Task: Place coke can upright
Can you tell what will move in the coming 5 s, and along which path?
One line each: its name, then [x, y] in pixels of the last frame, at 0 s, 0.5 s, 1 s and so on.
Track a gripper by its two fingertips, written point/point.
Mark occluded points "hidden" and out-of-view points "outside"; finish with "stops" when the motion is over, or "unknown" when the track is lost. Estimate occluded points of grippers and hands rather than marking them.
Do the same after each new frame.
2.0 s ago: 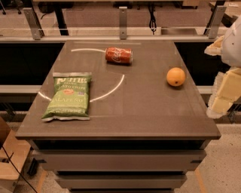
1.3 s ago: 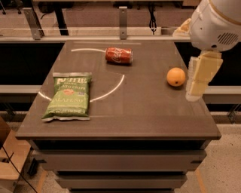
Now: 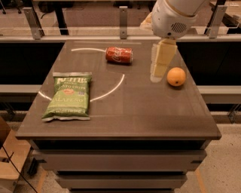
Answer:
robot gripper: [155, 80]/[142, 28] [140, 73]/[128, 29] [130, 68]/[121, 28] [123, 65]/[117, 27] [121, 65]/[116, 29] [118, 66]/[116, 32] [117, 67]/[116, 35] [115, 69]/[114, 38] [113, 71]/[113, 41] [114, 73]/[114, 45] [114, 70]/[114, 49]

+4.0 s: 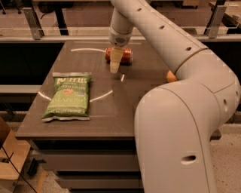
red Coca-Cola can: [119, 55] [119, 55] [121, 57] [123, 57] [122, 49] [121, 46] [120, 46] [121, 46] [122, 45] [121, 48] [117, 52]
robot gripper: [113, 71]/[113, 41] [114, 73]/[114, 45] [114, 70]/[114, 49] [114, 65]/[114, 51] [113, 57]/[113, 42] [112, 54]/[111, 39] [111, 53]/[111, 38] [111, 53]/[112, 37] [111, 51]/[112, 35] [110, 52]/[111, 37] [105, 54]/[108, 39]

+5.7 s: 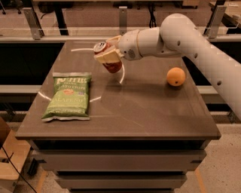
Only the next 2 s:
red Coca-Cola can: [108, 58] [107, 59] [106, 60] [108, 62] [110, 65]
robot gripper: [96, 58]/[101, 44] [96, 58]/[102, 44] [95, 58]/[104, 45] [97, 60]/[107, 46] [96, 64]/[112, 47]

